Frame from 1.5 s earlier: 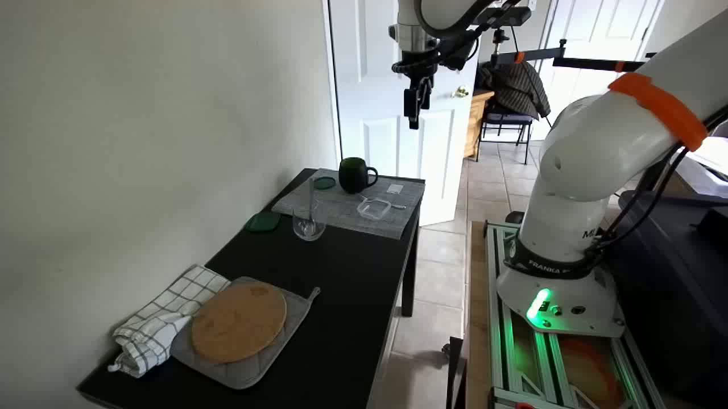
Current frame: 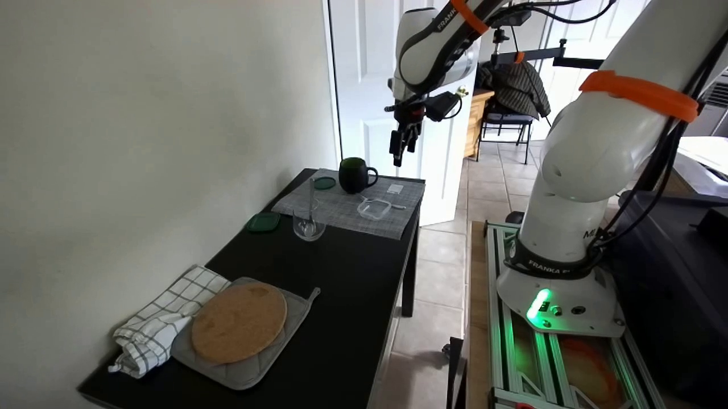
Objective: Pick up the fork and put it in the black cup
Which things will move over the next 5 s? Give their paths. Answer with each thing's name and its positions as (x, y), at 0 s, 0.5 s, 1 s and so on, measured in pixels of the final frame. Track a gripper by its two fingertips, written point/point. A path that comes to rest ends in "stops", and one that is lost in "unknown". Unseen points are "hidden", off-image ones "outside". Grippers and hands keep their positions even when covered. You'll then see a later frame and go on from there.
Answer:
clear plastic container: (373, 209) (373, 209) (373, 209) (373, 209) (373, 209) (373, 209) (371, 210) (368, 211) (365, 212) (355, 215) (356, 214)
gripper: (409, 152)/(398, 165) (402, 156)/(389, 169) (393, 179)/(381, 193) (390, 175)/(379, 186) (391, 176)/(381, 188) (393, 180)/(386, 191) (396, 180)/(387, 193) (398, 190)/(388, 204) (391, 196)/(381, 210) (381, 193)/(369, 206) (380, 196)/(371, 207)

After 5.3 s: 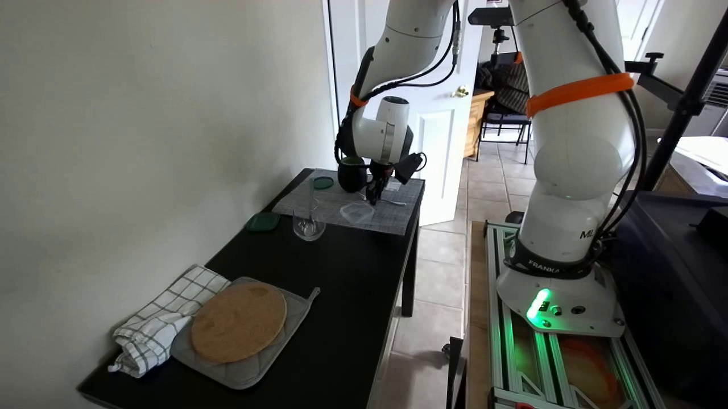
metal fork: (384, 201) (389, 198) (396, 197) (381, 173) (347, 147) (338, 134) (335, 122) (338, 127) (341, 140) (342, 148) (344, 156)
gripper: (376, 198)/(372, 204) (383, 195)/(382, 197) (390, 196)/(390, 197) (381, 174)/(381, 175) (346, 147)/(346, 146) (336, 138)/(335, 138) (333, 120)/(332, 120) (336, 123)/(335, 123) (338, 141)/(337, 142) (339, 145)/(338, 145) (343, 154)/(342, 155)

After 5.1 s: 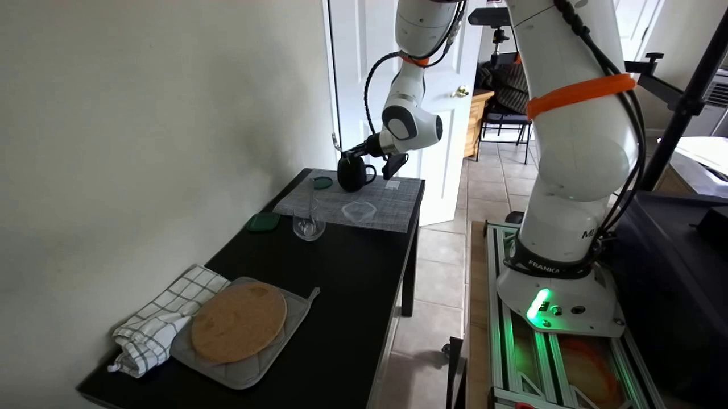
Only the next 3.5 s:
gripper: (343, 155)/(342, 156) (346, 155)/(340, 159) (352, 134)/(341, 145) (344, 141)/(339, 151) (349, 153)/(346, 158) (349, 146)/(345, 157) (339, 151)/(342, 171) (341, 160)/(345, 179)

